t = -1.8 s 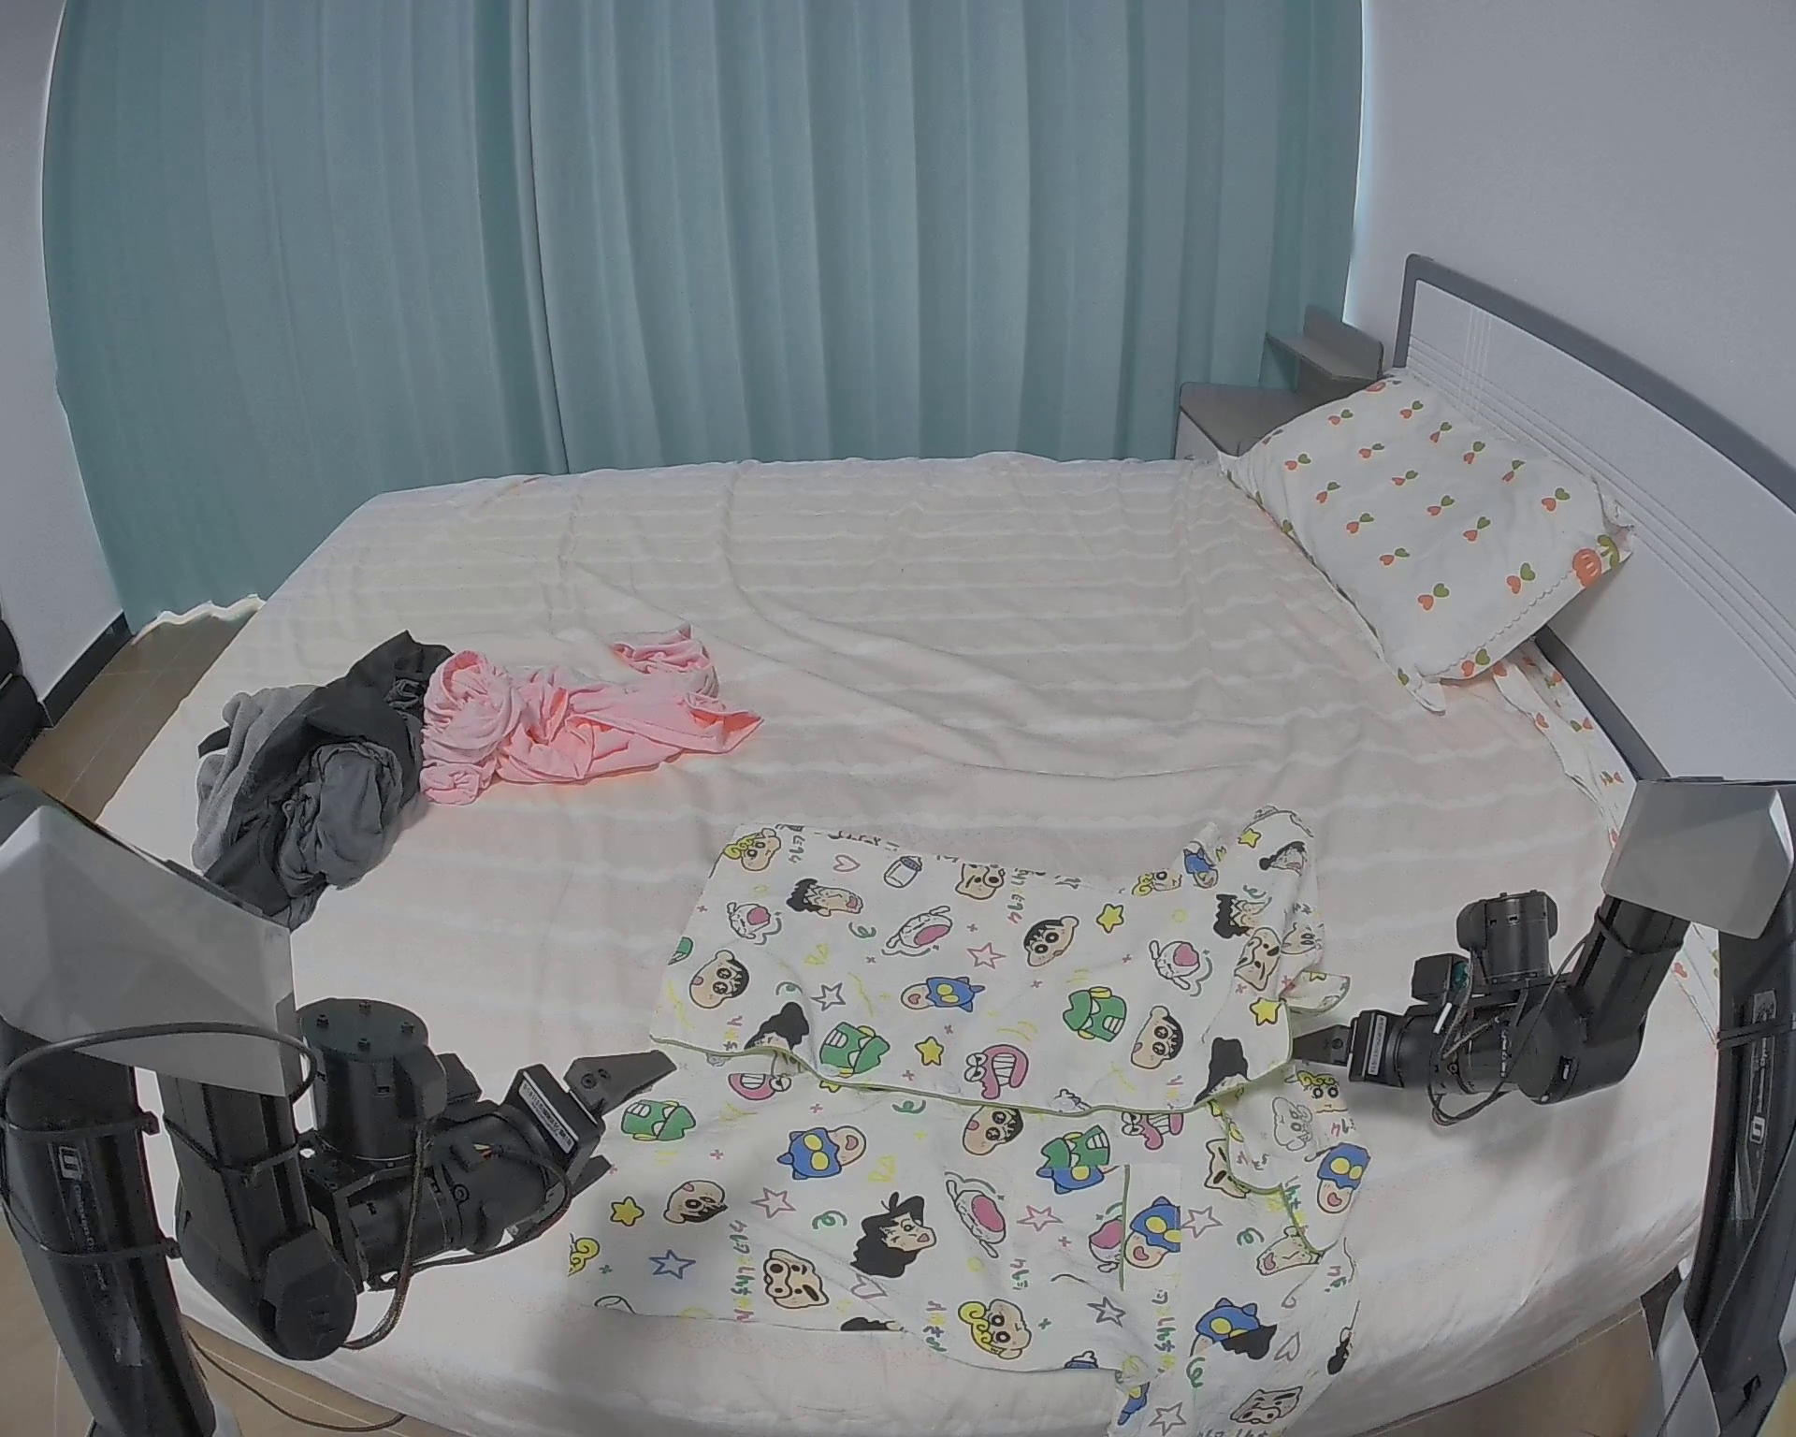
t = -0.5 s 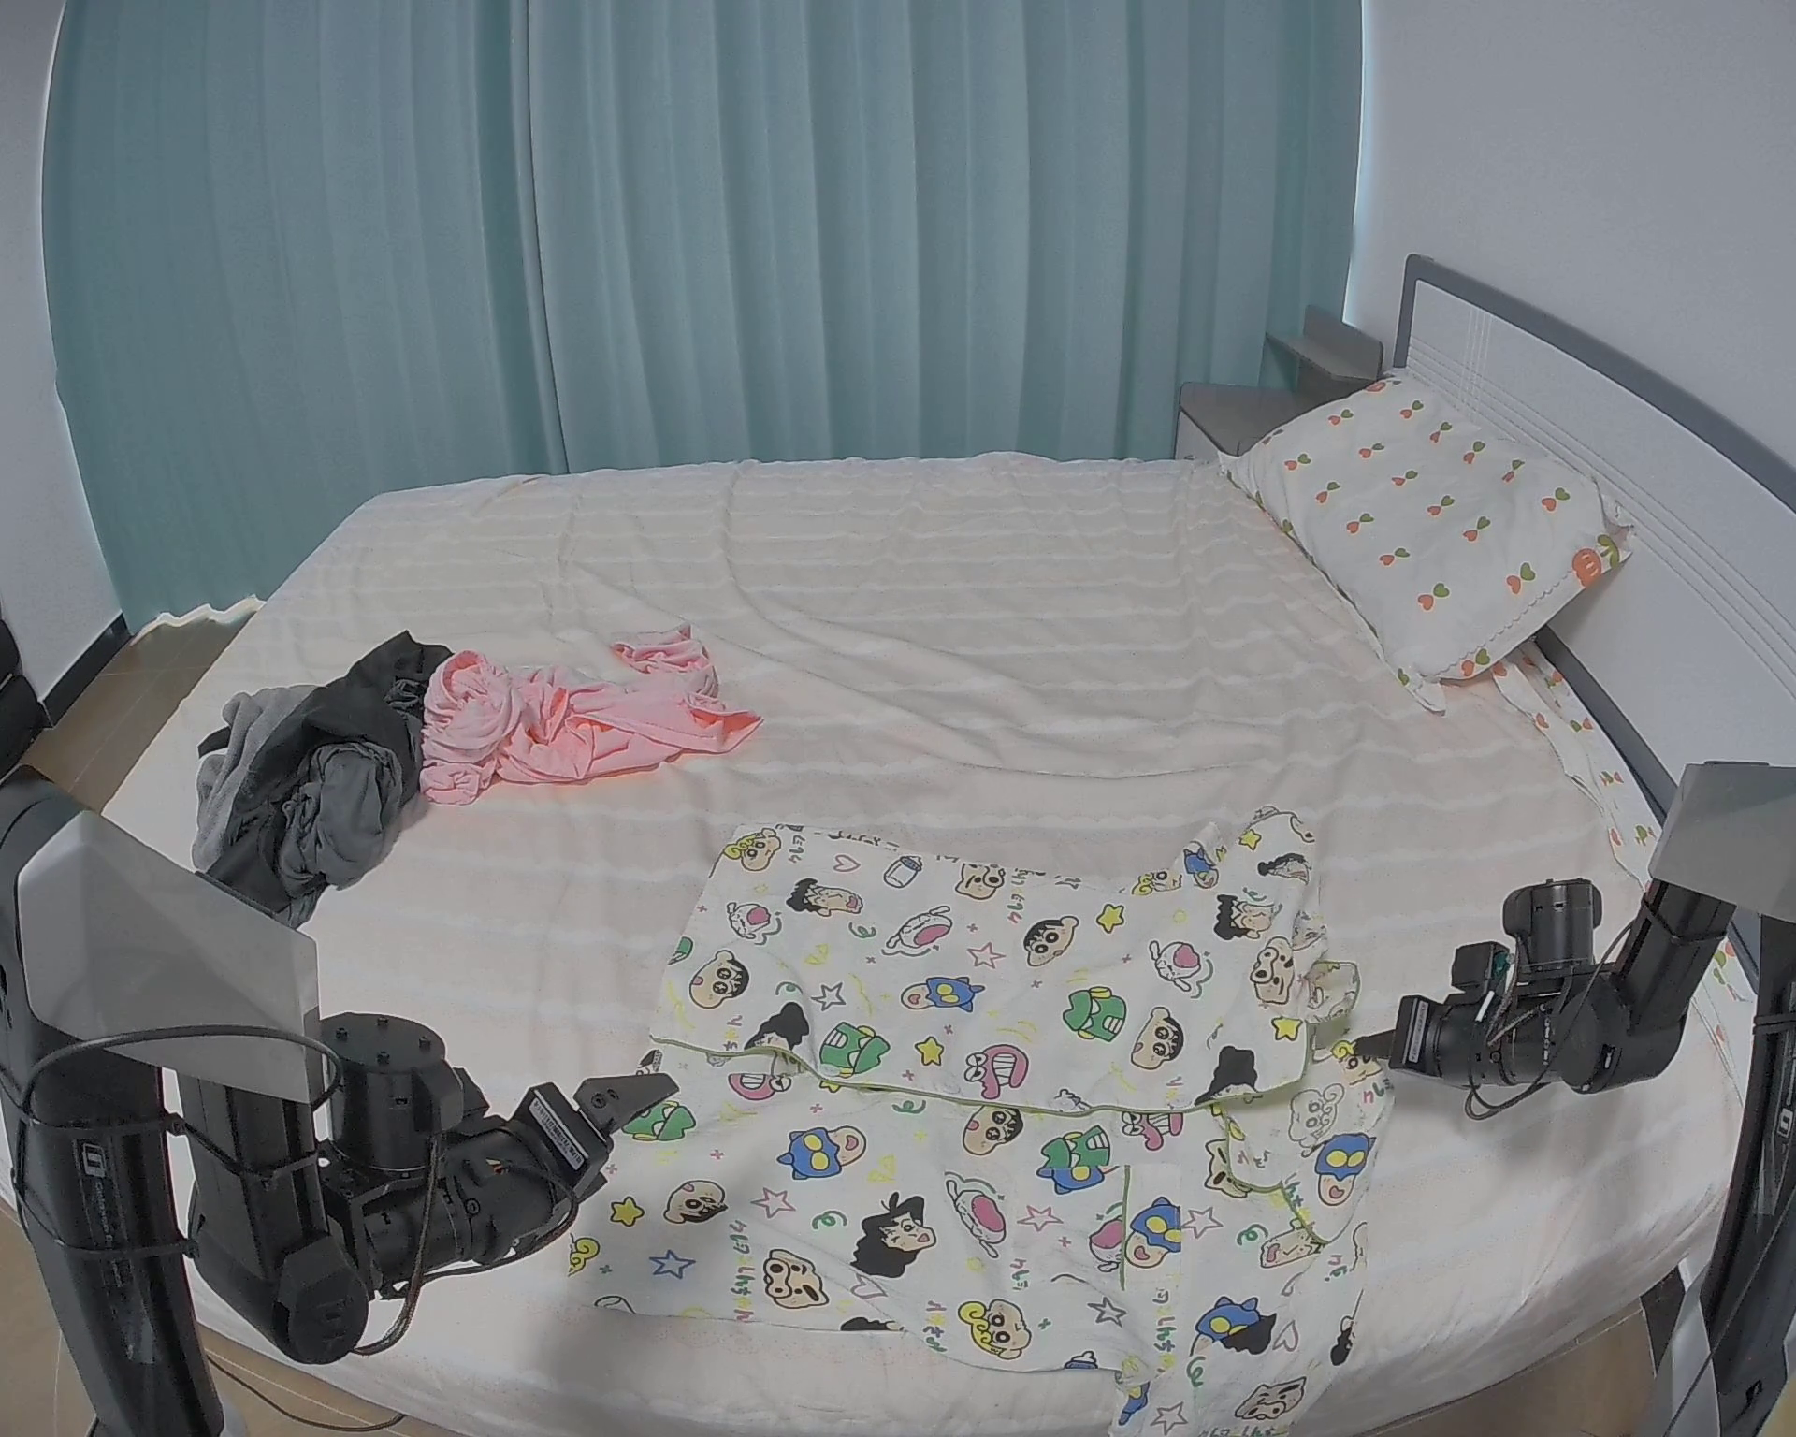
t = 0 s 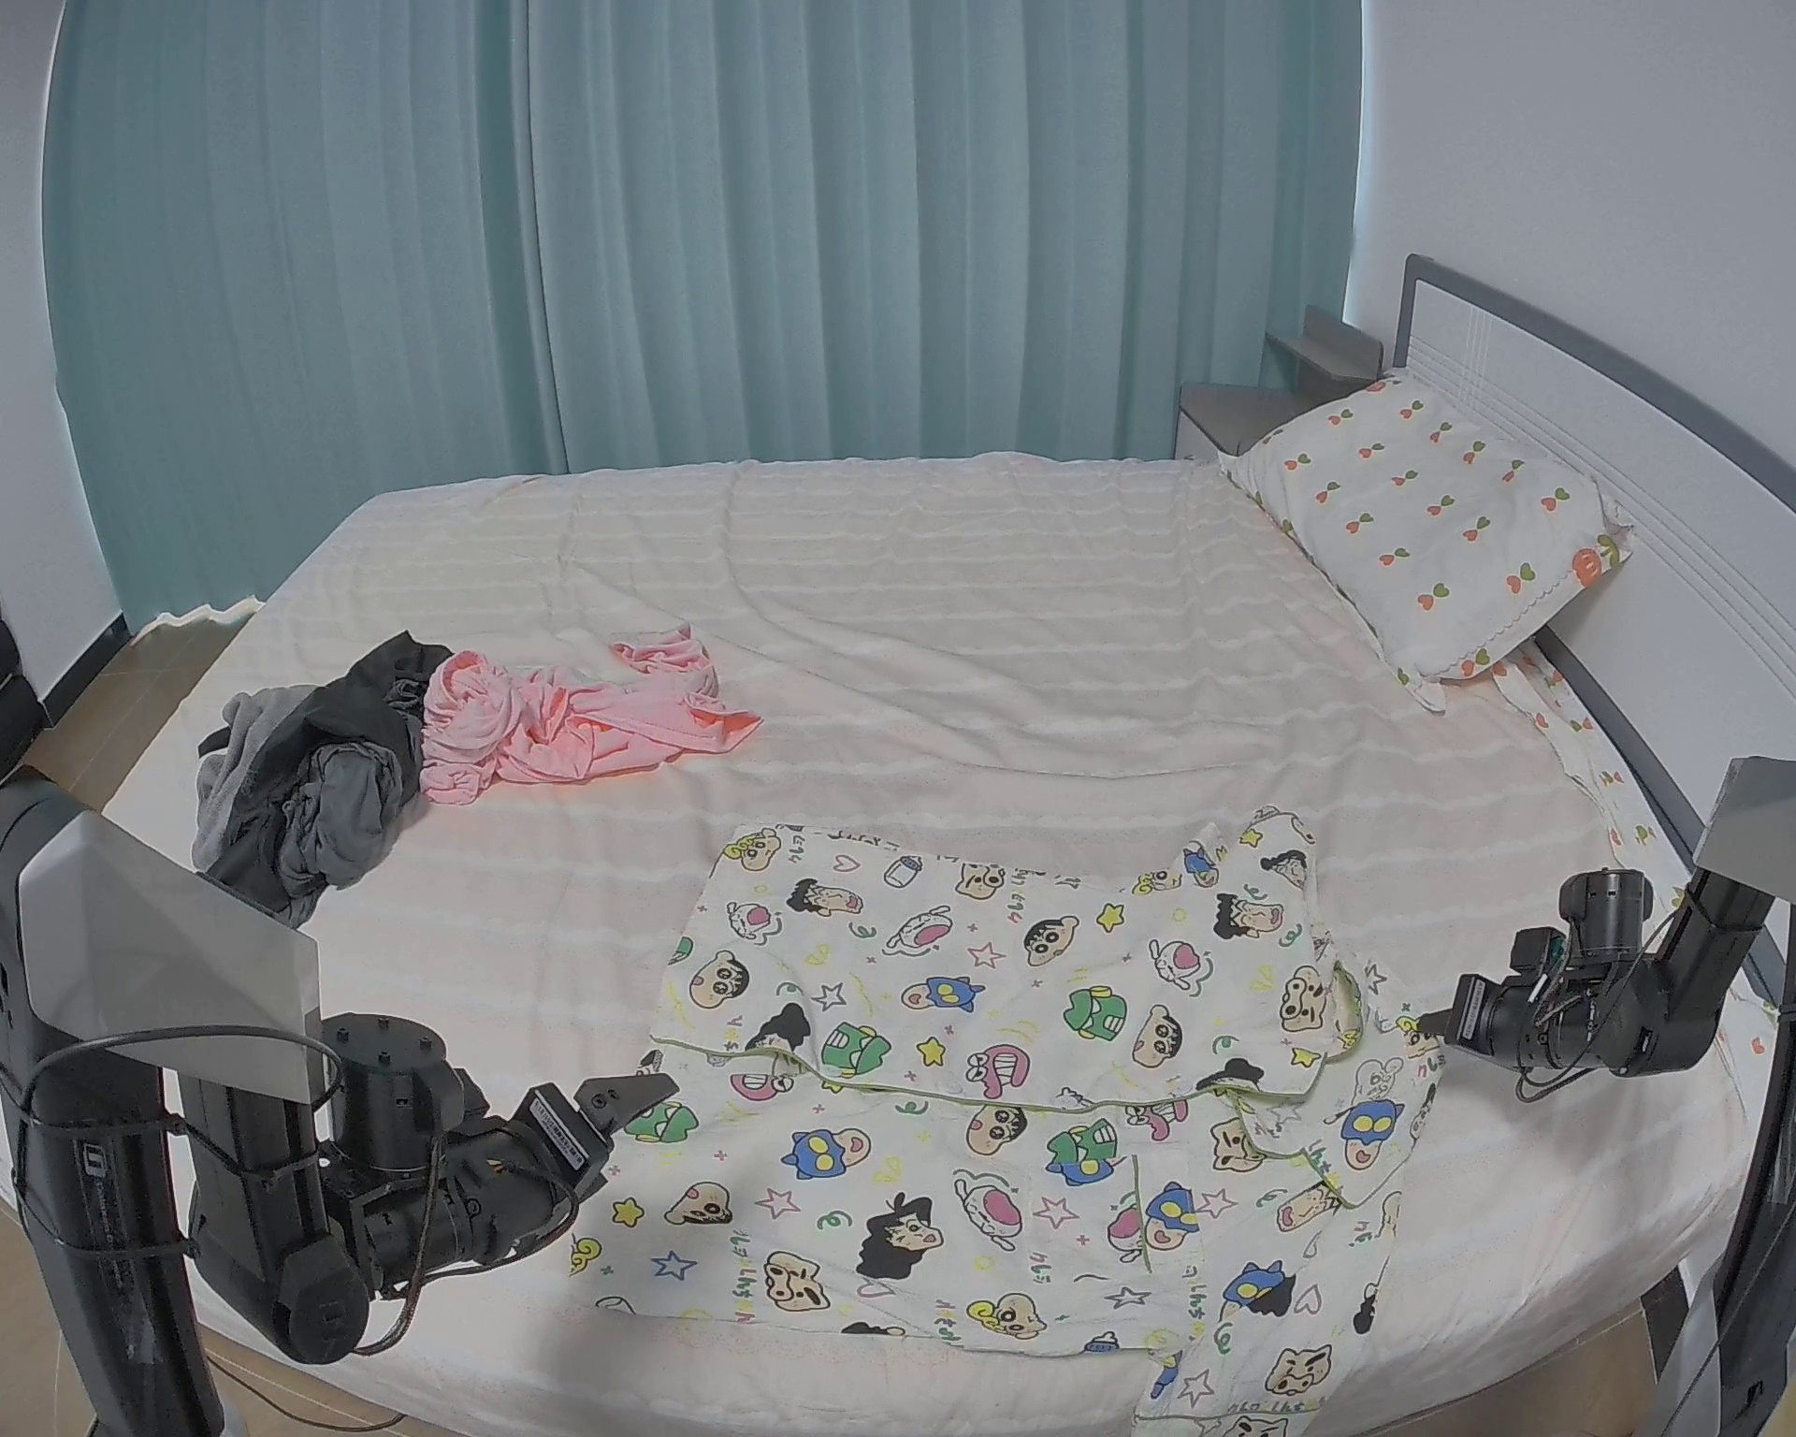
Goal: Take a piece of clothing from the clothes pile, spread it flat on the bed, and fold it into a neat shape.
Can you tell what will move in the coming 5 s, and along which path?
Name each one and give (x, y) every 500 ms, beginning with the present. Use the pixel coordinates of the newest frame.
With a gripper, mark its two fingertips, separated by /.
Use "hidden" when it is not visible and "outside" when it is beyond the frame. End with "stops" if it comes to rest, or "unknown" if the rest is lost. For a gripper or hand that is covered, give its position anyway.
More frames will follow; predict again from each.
robot's right gripper: (1429, 1022)/(1432, 1024) (1447, 1028)/(1449, 1029) (1464, 1048)/(1467, 1050) (1445, 1036)/(1515, 1059) (1386, 1000)/(1461, 1037) (1313, 989)/(1388, 1028) (1273, 983)/(1355, 1017) (1252, 987)/(1332, 1028) (1306, 962)/(1384, 1011) (1297, 963)/(1374, 1011) (1324, 902)/(1401, 954)

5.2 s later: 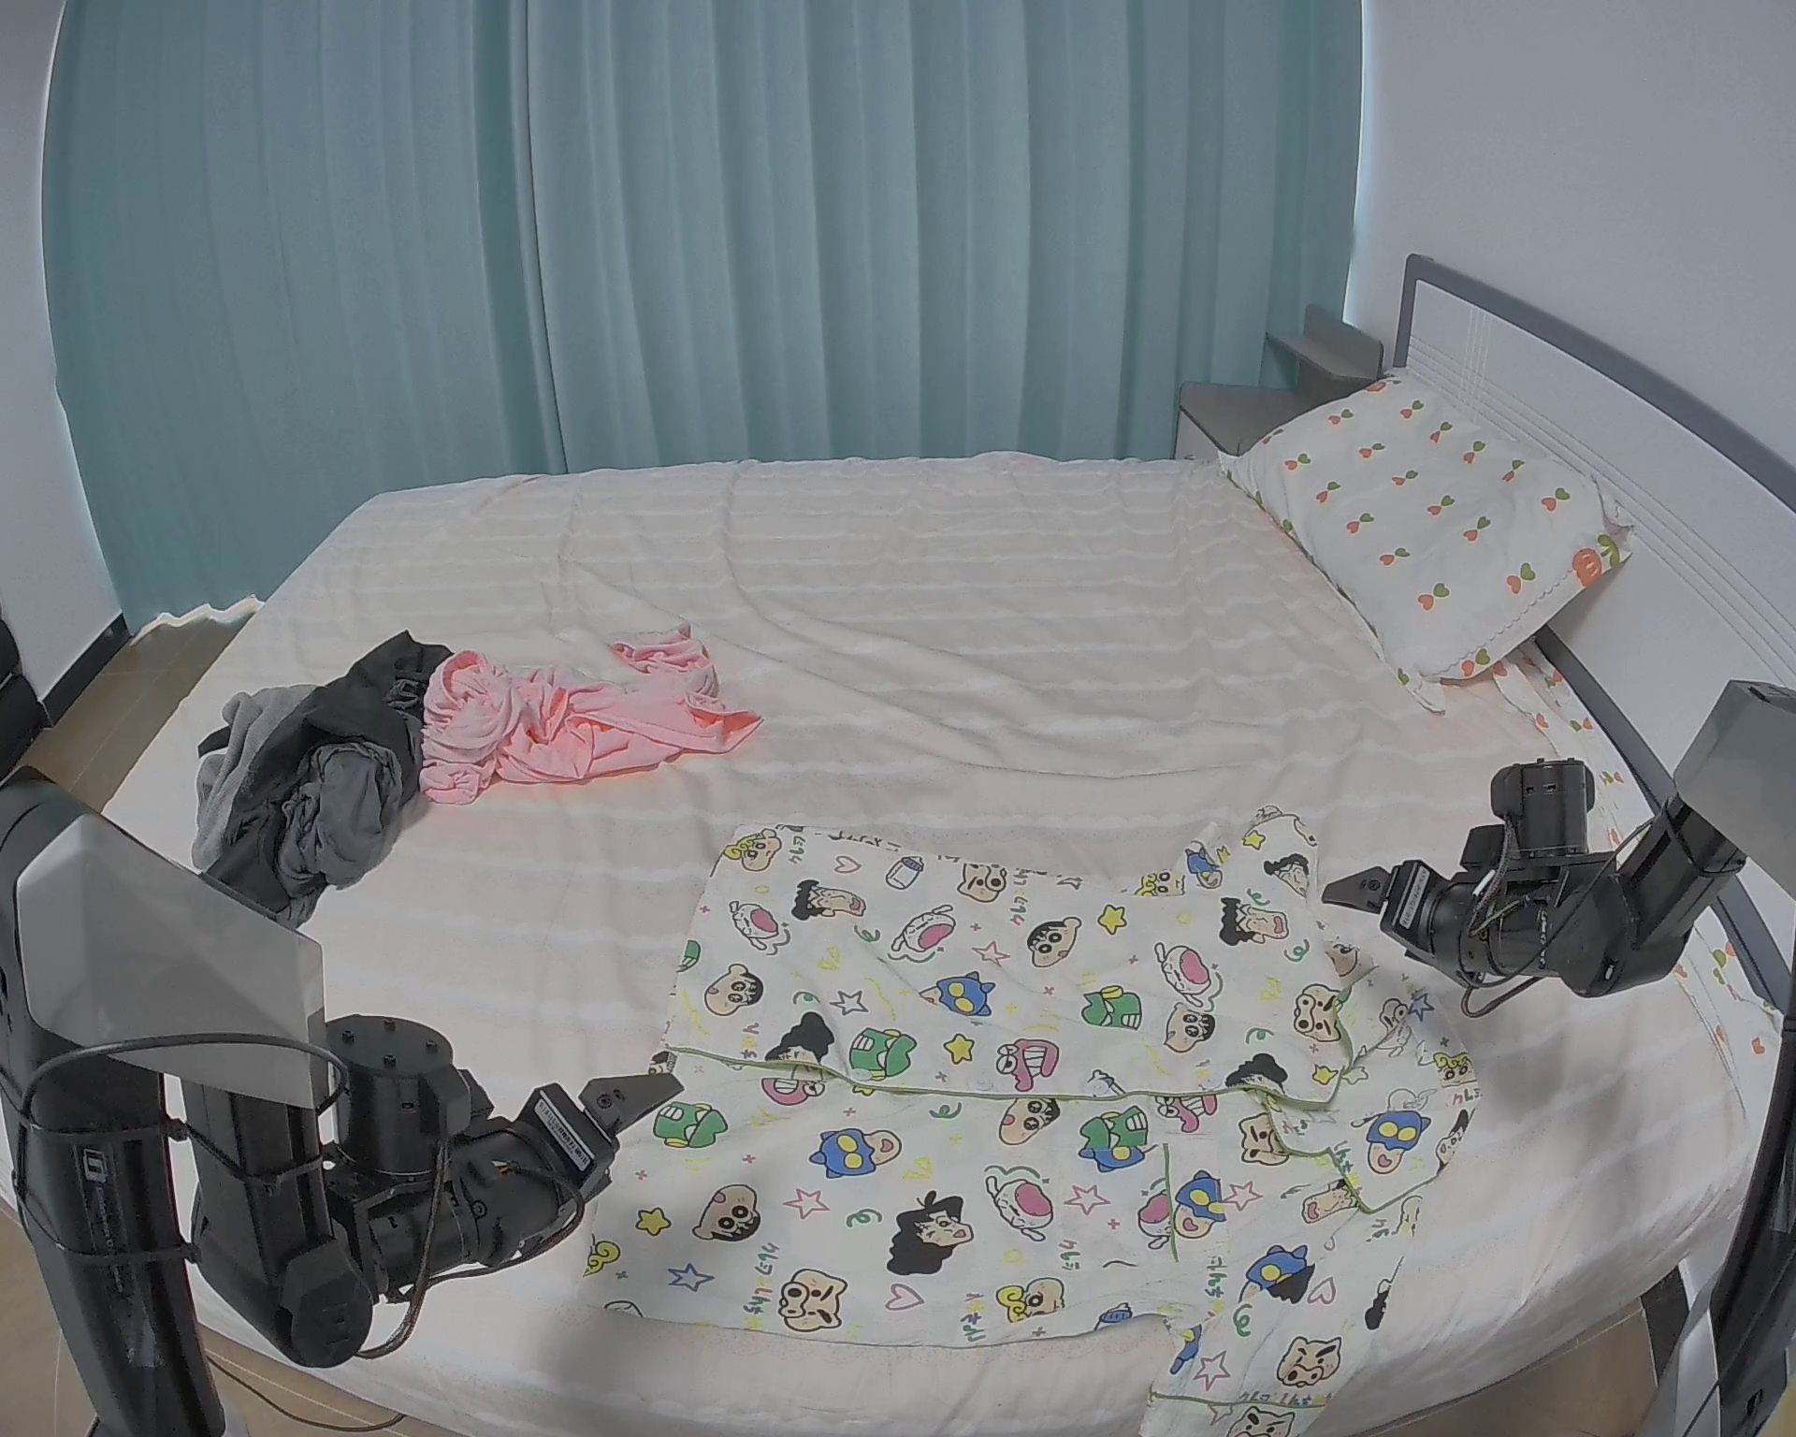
cartoon-print pajama shirt: (1055, 1095) (1055, 1097) (1055, 1131) (996, 1137) (948, 1148) (948, 1148) (948, 1148) (957, 1131) (957, 1136) (957, 1137) (959, 1107)
robot's right gripper: (1329, 896)/(1408, 949) (1334, 892)/(1413, 946) (1334, 893)/(1413, 946) (1314, 872)/(1394, 924) (1246, 831)/(1325, 888) (1187, 867)/(1263, 918) (1223, 866)/(1227, 870) (1240, 770)/(1243, 773) (1254, 764)/(1258, 767) (1251, 854)/(1324, 914) (1330, 985)/(1412, 1034)

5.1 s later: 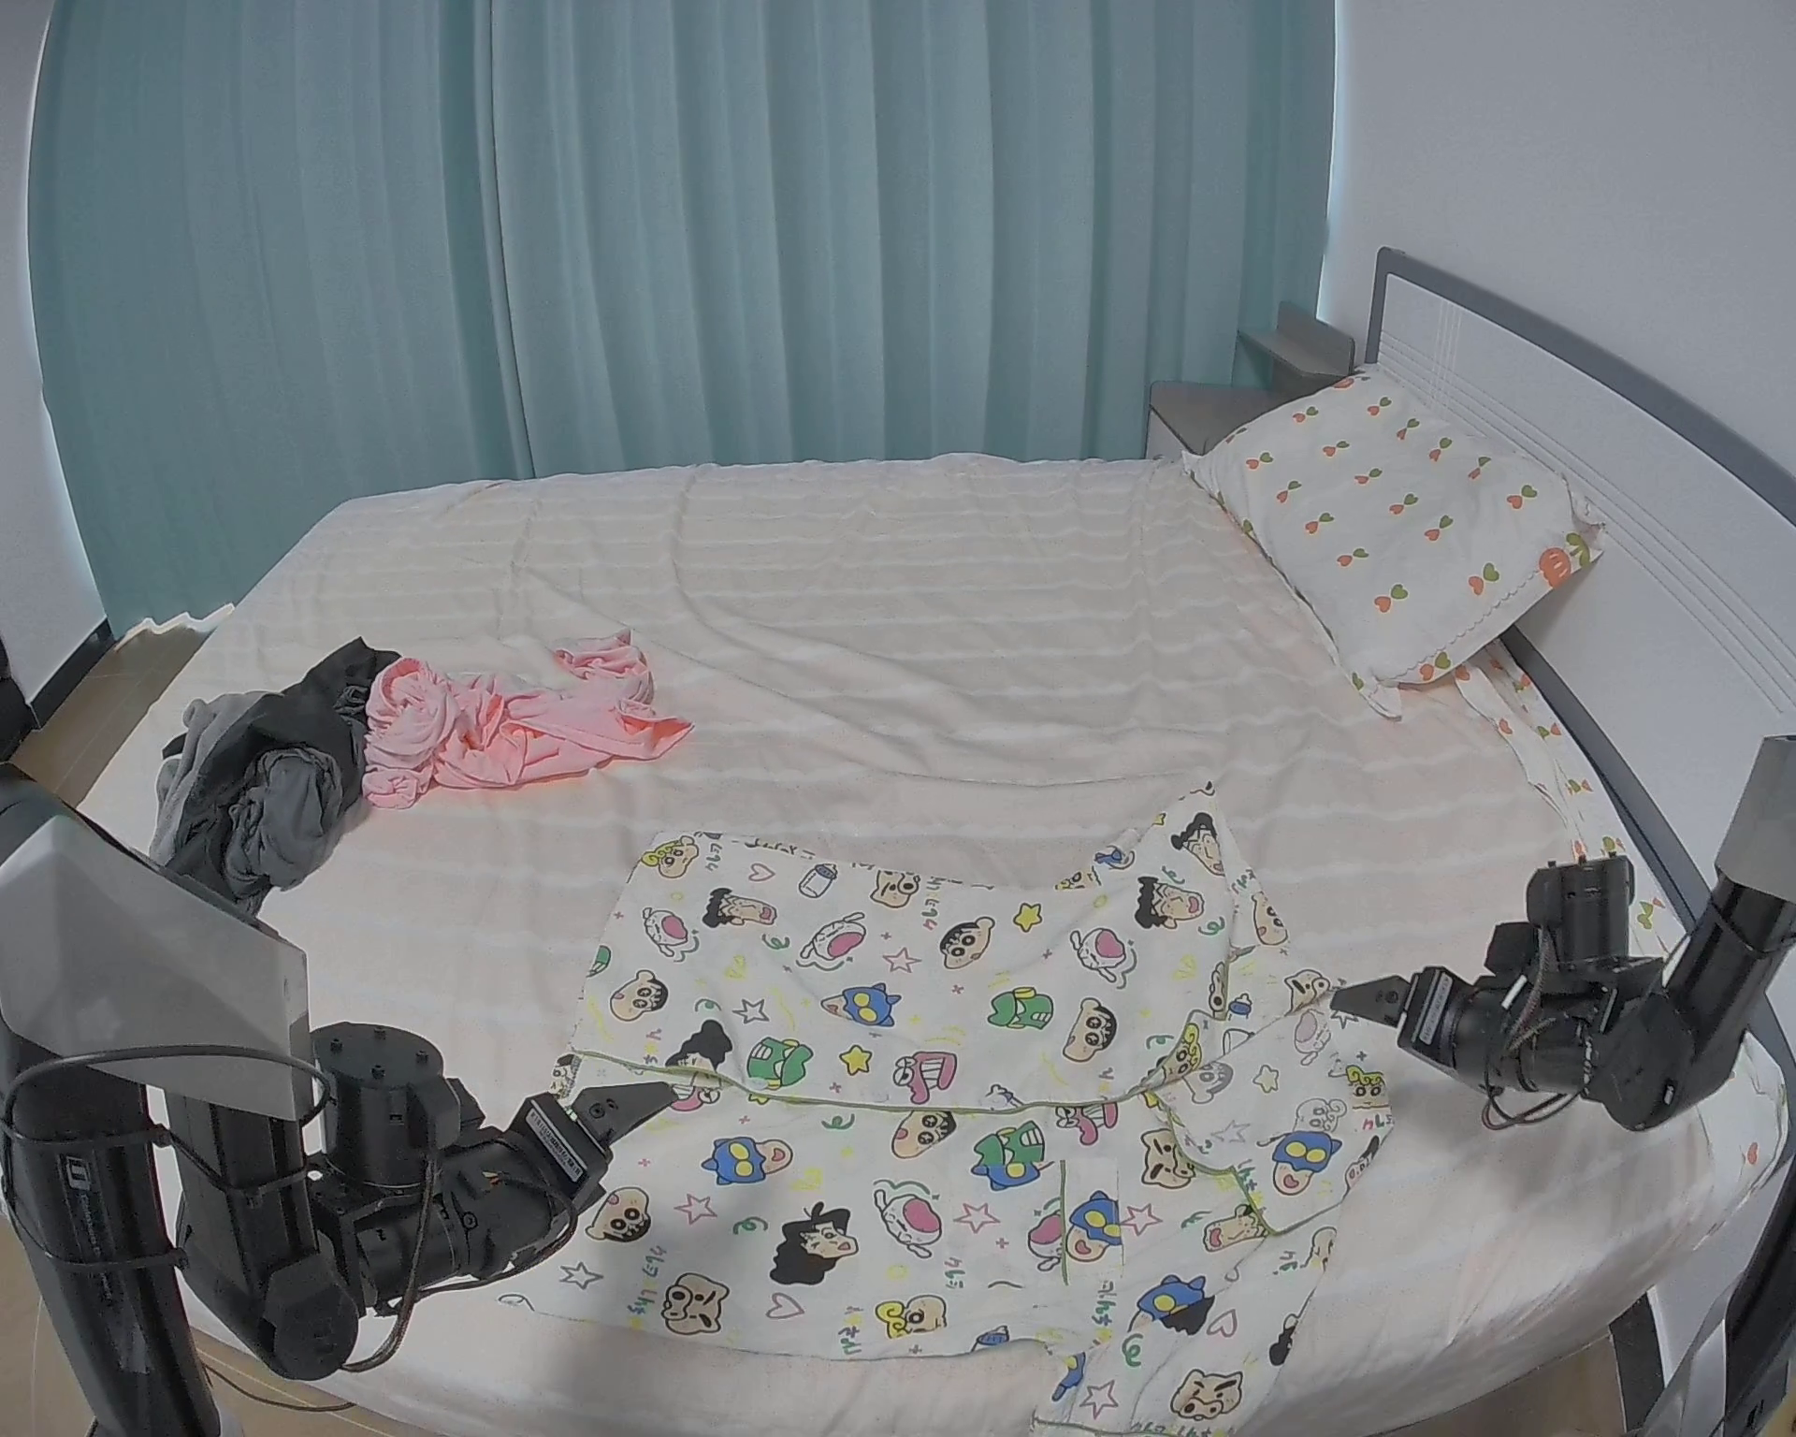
cartoon-print pajama shirt: (960, 1100) (960, 1013) (958, 1006) stops
robot's left gripper: (597, 1188)/(666, 1098) (566, 1171)/(629, 1078) (509, 1153)/(586, 1079) (487, 1178)/(567, 1113) (445, 1164)/(518, 1102) (435, 1168)/(512, 1114) (427, 1183)/(512, 1144) (462, 1184)/(553, 1158) (508, 1134)/(605, 1113) (520, 1145)/(621, 1142) (568, 1152)/(574, 1152)
robot's right gripper: (1343, 1014)/(1426, 1059) (1320, 1113)/(1406, 1141) (1220, 1169)/(1316, 1172) (1188, 1268)/(1285, 1251) (1138, 1262)/(1236, 1241) (1139, 1238)/(1231, 1231) (1190, 1246)/(1195, 1246) stops

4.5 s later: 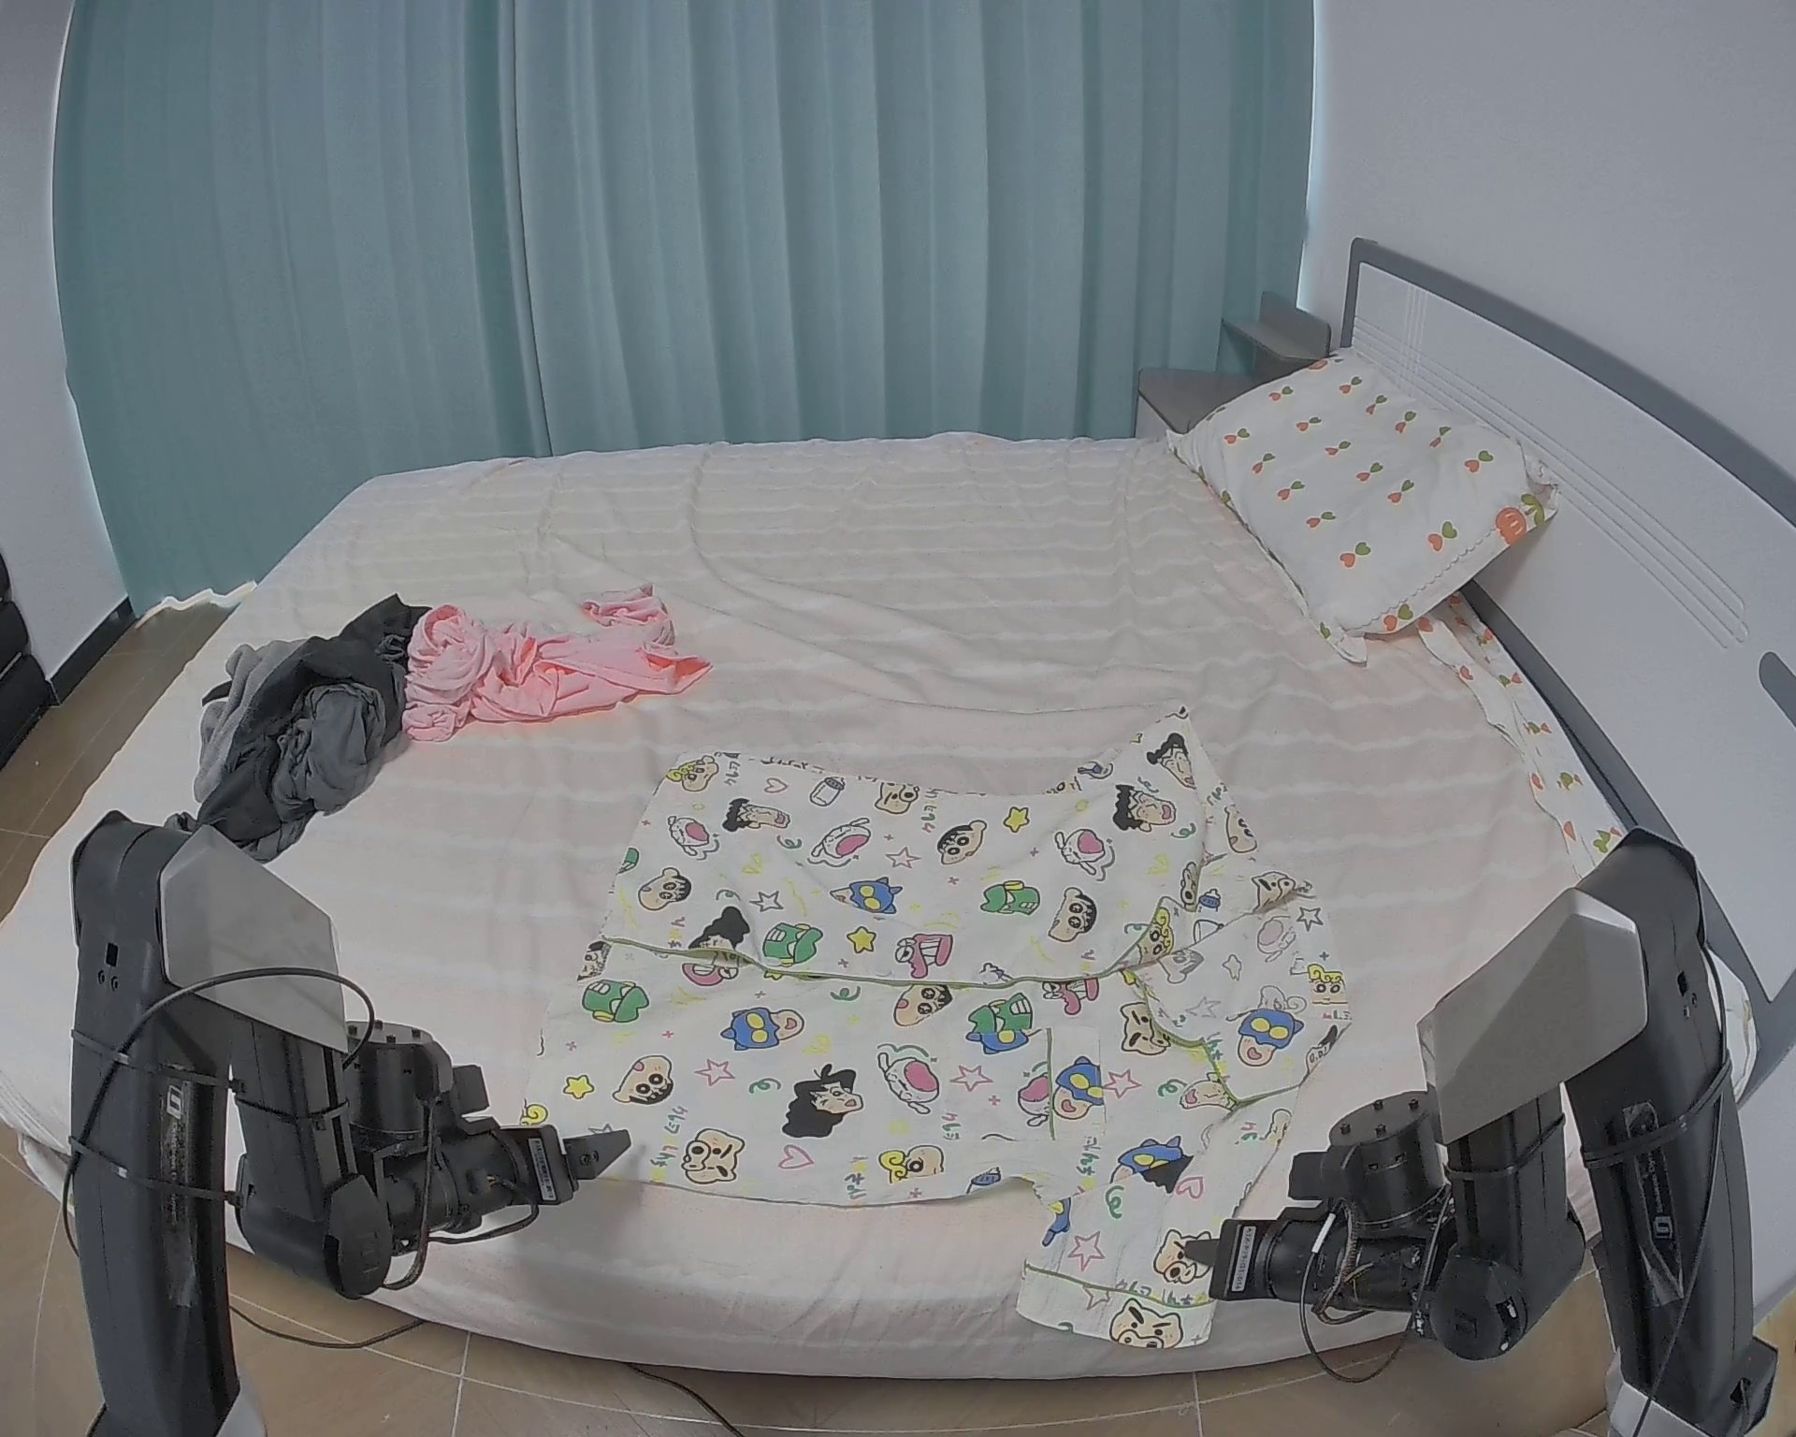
robot's left gripper: (520, 1145)/(621, 1142) (568, 1152)/(574, 1152) (545, 1178)/(551, 1178) (531, 1207)/(536, 1207) (500, 1137)/(552, 1129) (513, 1122)/(597, 1112) (535, 1096)/(622, 1095) (524, 1124)/(617, 1137) (542, 1124)/(638, 1142) (589, 1135)/(594, 1136) (564, 1145)/(569, 1146)
robot's right gripper: (1192, 1246)/(1197, 1246) (1198, 1254)/(1203, 1254) (1225, 1278)/(1230, 1277) stops

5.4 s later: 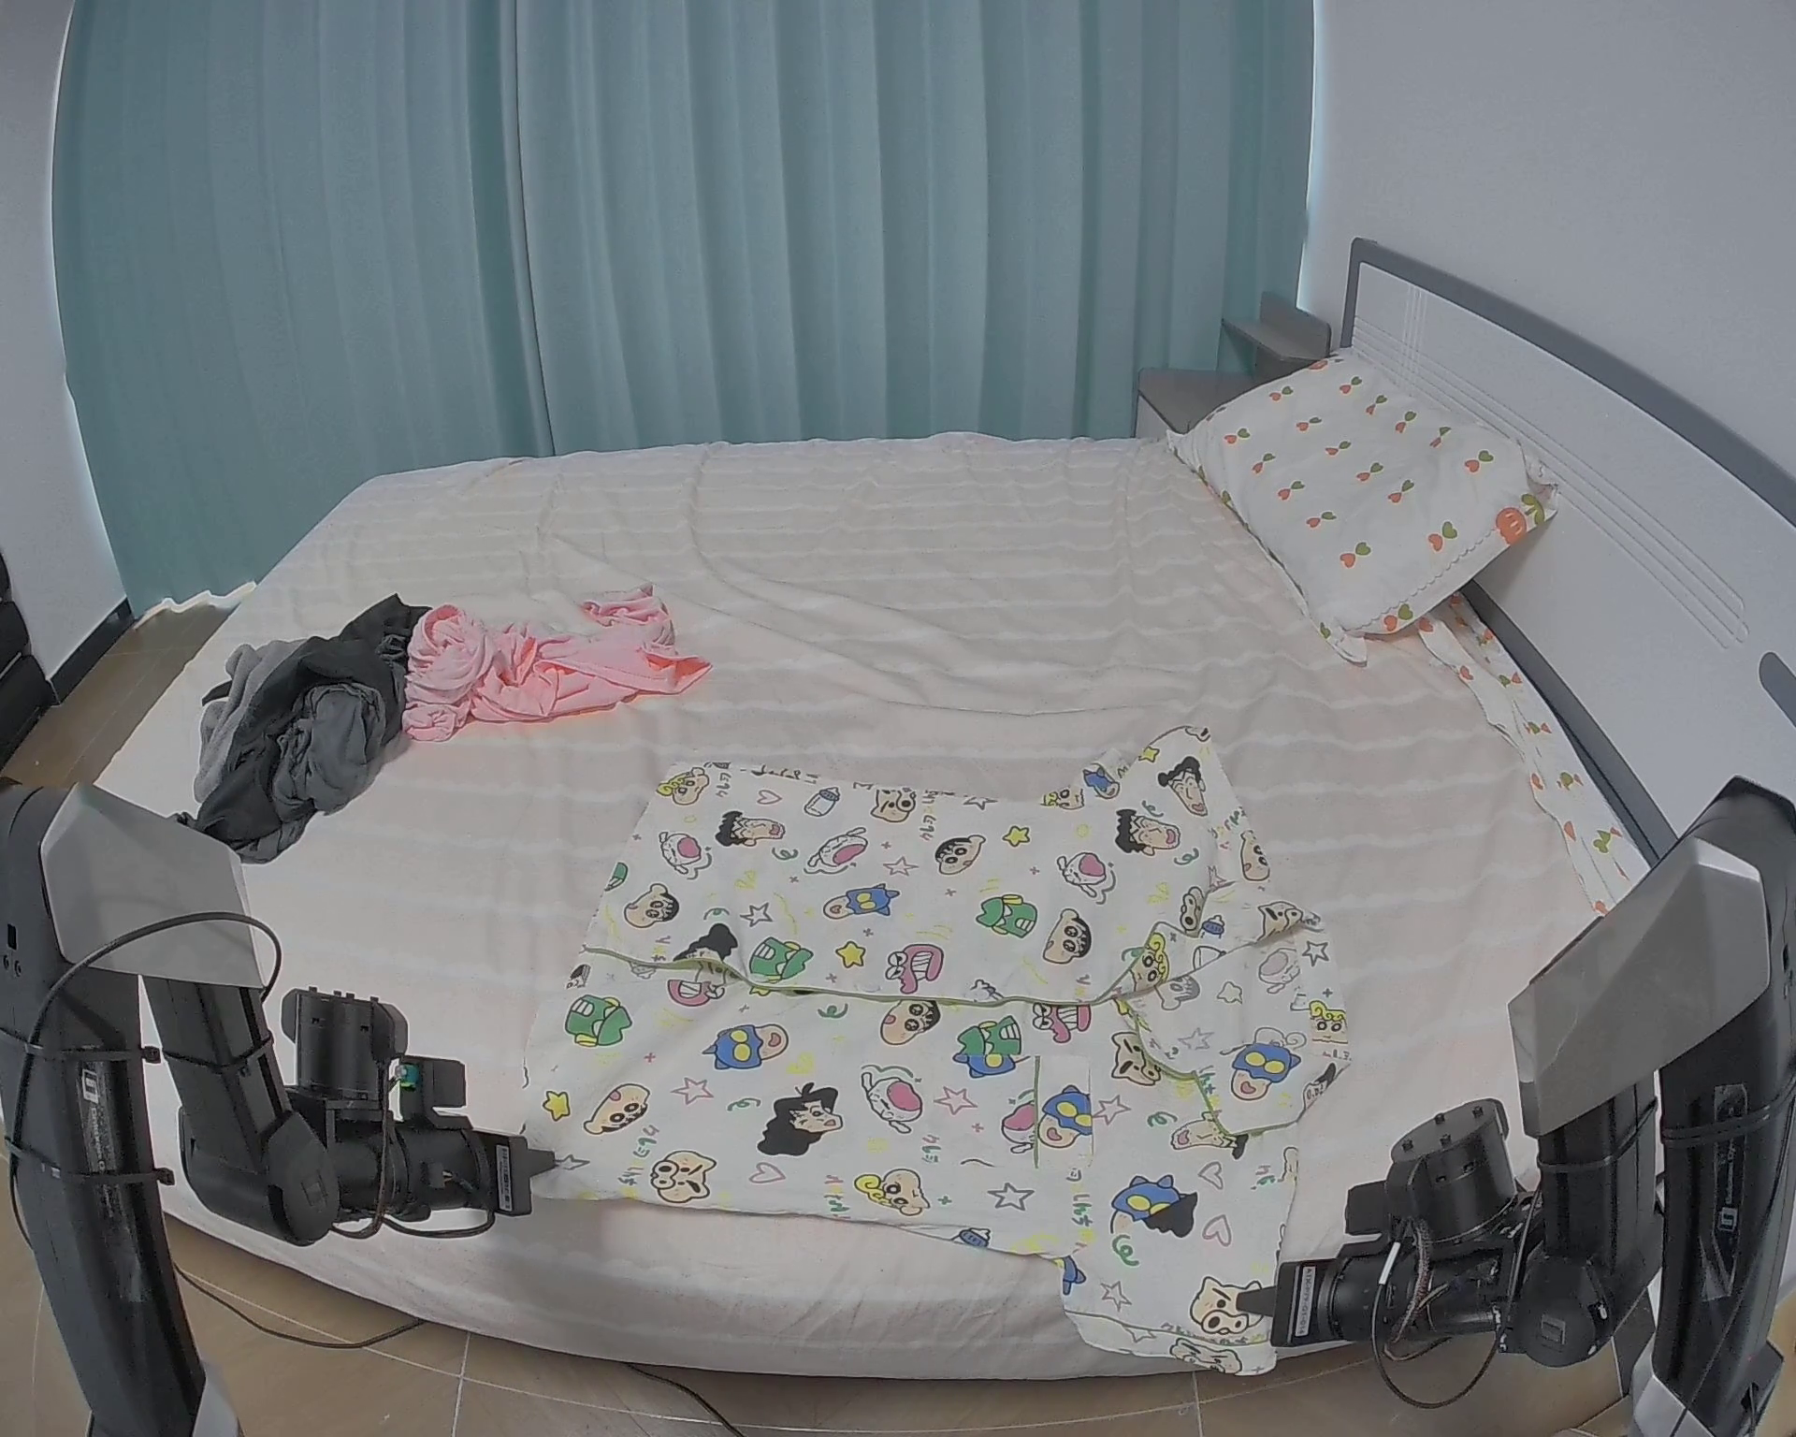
robot's left gripper: (543, 1164)/(548, 1165) (533, 1211)/(538, 1211) (531, 1222)/(535, 1222) (526, 1215)/(531, 1215) (524, 1204)/(529, 1205) (524, 1200)/(529, 1201) (522, 1202)/(526, 1203) (520, 1205)/(525, 1206) (517, 1205)/(521, 1205) (512, 1126)/(517, 1126) (510, 1089)/(514, 1088)
robot's right gripper: (1246, 1305)/(1251, 1304) (1264, 1328)/(1269, 1328) (1259, 1324)/(1264, 1324) (1231, 1282)/(1269, 1278) (1187, 1293)/(1289, 1269) (1185, 1259)/(1285, 1239) (1175, 1234)/(1275, 1217) (1216, 1235)/(1242, 1232) (1241, 1226)/(1246, 1226) (1268, 1184)/(1272, 1184) (1268, 1101)/(1271, 1102)

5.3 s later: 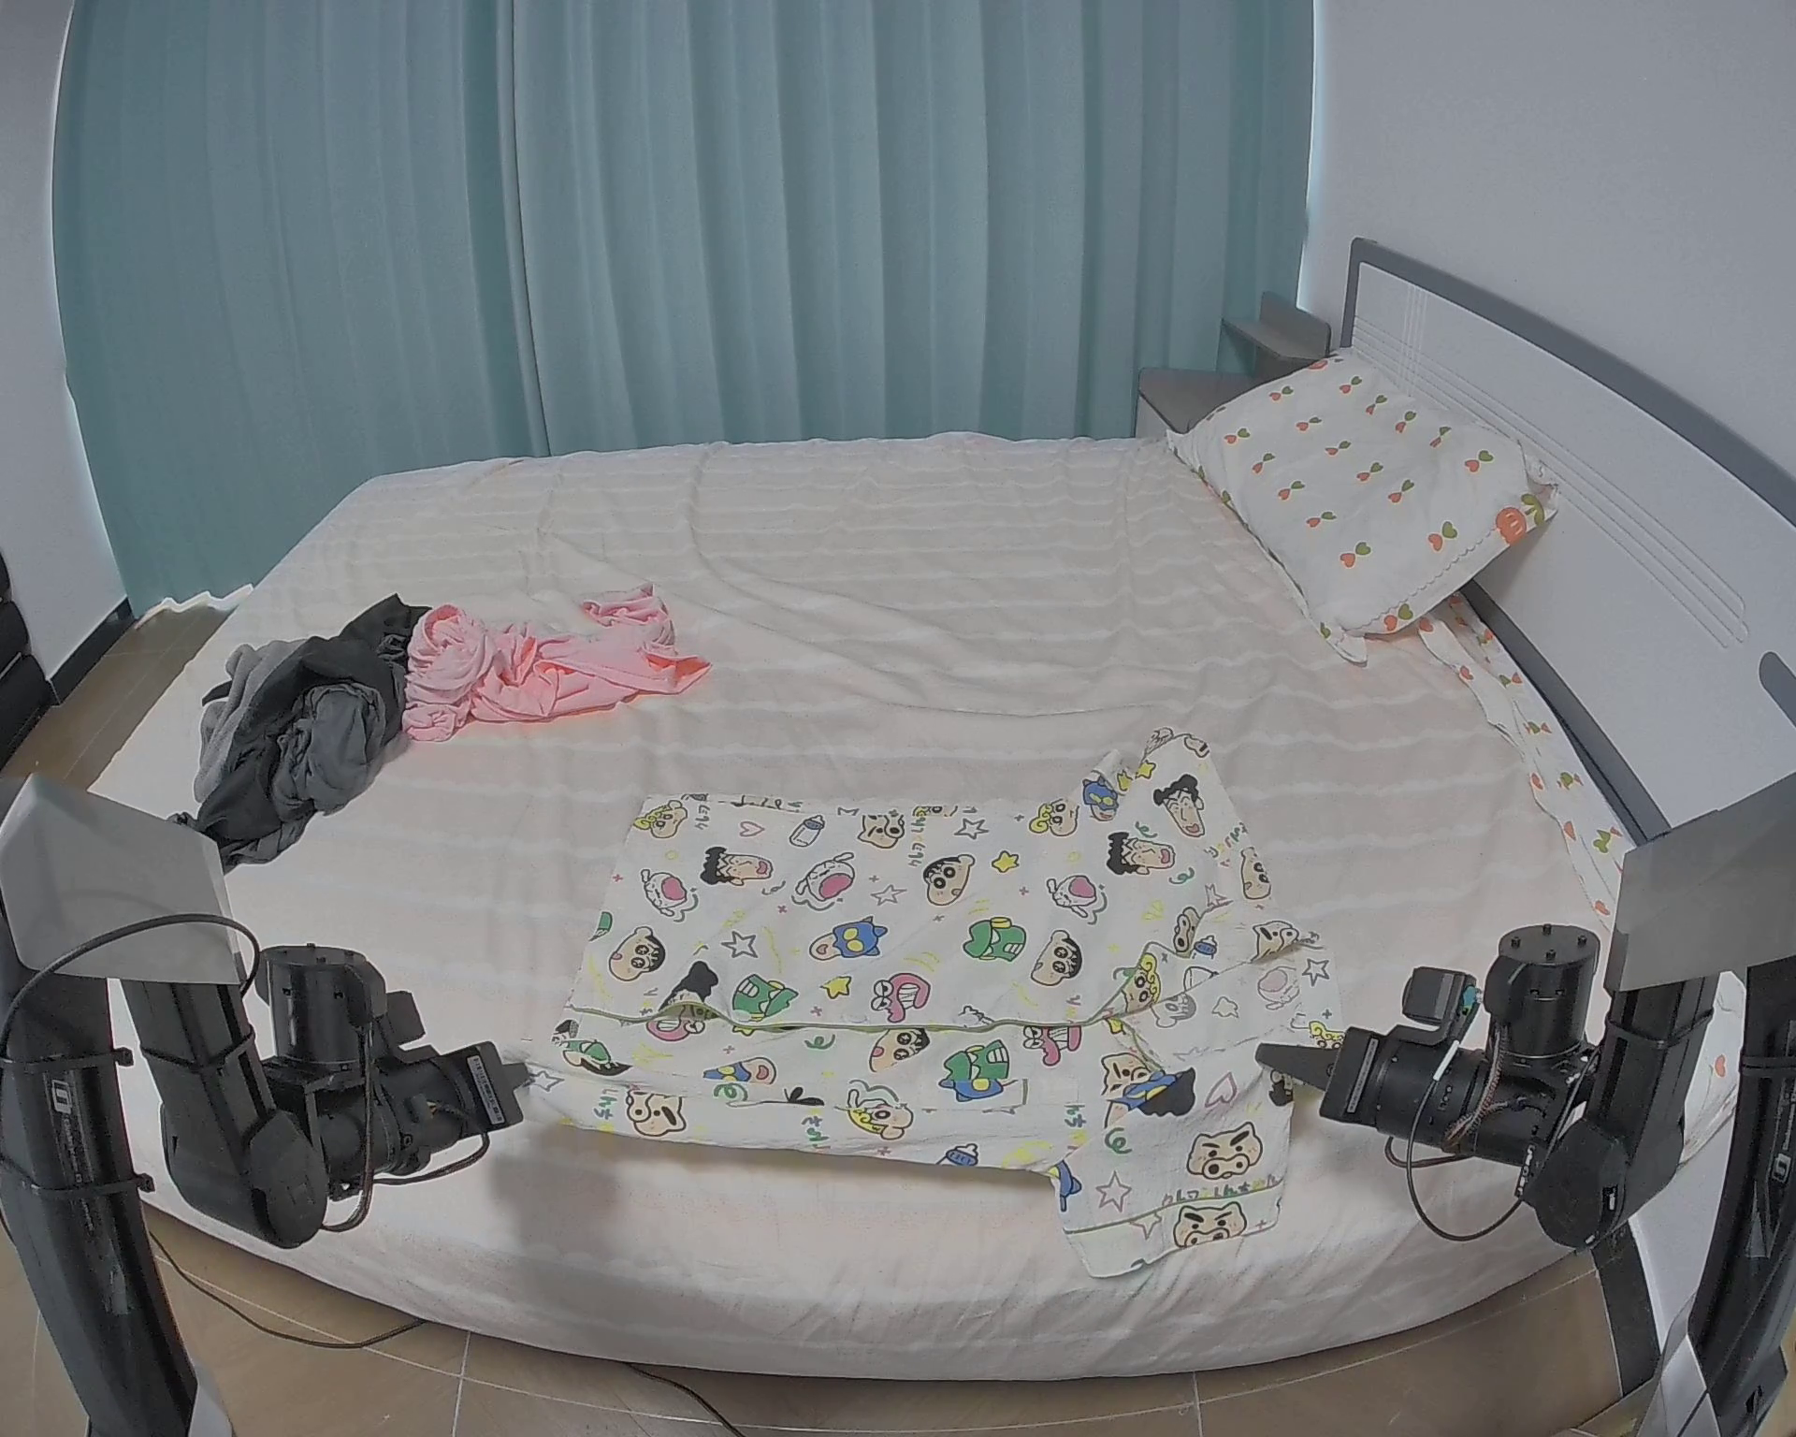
cartoon-print pajama shirt: (948, 991) (952, 976) (955, 961) (956, 950) (954, 949) (954, 957) (957, 999) (960, 1019) (960, 1019) (1026, 1017) (1085, 1022)
robot's left gripper: (518, 1069)/(522, 1068) (538, 1004)/(542, 1002) (567, 984)/(571, 982) (570, 980)/(615, 949) (520, 960)/(591, 876) (496, 1006)/(547, 897) (507, 1021)/(545, 904) (518, 1020)/(546, 894) (526, 1025)/(553, 900) (528, 1032)/(556, 908) (531, 1036)/(560, 914)
robot's right gripper: (1263, 1041)/(1266, 1042) (1267, 984)/(1270, 985) (1250, 946)/(1253, 947) (1240, 924)/(1262, 935) (1260, 885)/(1328, 926) (1279, 844)/(1333, 924) (1266, 850)/(1309, 939) (1256, 844)/(1299, 931) (1235, 867)/(1282, 952) (1229, 867)/(1276, 953) (1105, 991)/(1173, 1063)

